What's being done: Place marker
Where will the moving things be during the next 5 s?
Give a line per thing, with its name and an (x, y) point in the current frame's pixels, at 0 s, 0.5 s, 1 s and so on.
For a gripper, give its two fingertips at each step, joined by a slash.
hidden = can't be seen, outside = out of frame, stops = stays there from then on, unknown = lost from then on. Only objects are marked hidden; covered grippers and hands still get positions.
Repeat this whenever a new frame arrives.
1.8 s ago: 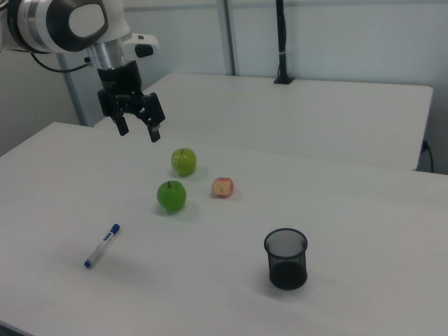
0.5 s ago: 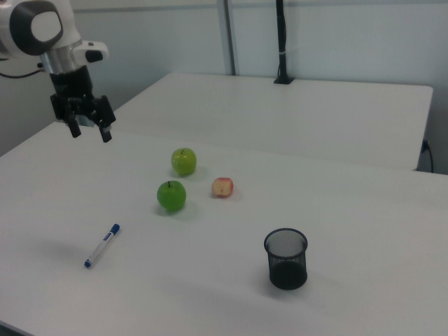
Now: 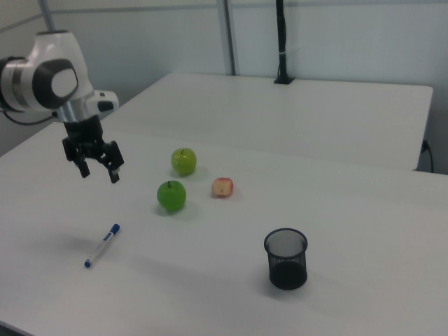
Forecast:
blue and white marker: (102, 246) (102, 246) (102, 246) (103, 246) (103, 246) (104, 246) (104, 219) (106, 187) (121, 176) (167, 188) (216, 204)
gripper: (116, 182)/(89, 177) (119, 217)/(93, 212) (124, 234)/(98, 229) (124, 238)/(104, 234) (120, 237)/(110, 235) (117, 237)/(113, 236) (119, 221)/(114, 220) (119, 175)/(114, 174) (128, 164)/(123, 163) (196, 185)/(190, 184) (234, 191)/(228, 190)

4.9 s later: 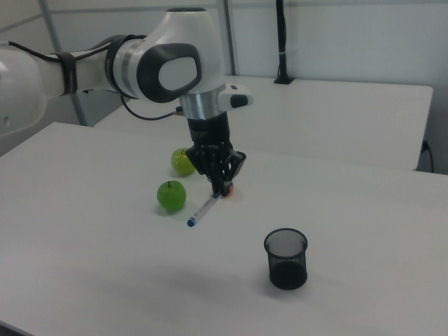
blue and white marker: (211, 203) (238, 207) (265, 212) (292, 217) (289, 228) (287, 240) (284, 251) stops
gripper: (228, 194)/(221, 192) (267, 172)/(261, 171) (297, 171)/(290, 169) (308, 196)/(302, 195) (307, 207)/(301, 205) (307, 210)/(300, 207) (313, 211)/(291, 204) (315, 210)/(283, 199) (289, 180)/(261, 169) (237, 158)/(209, 151) (166, 154)/(136, 150)

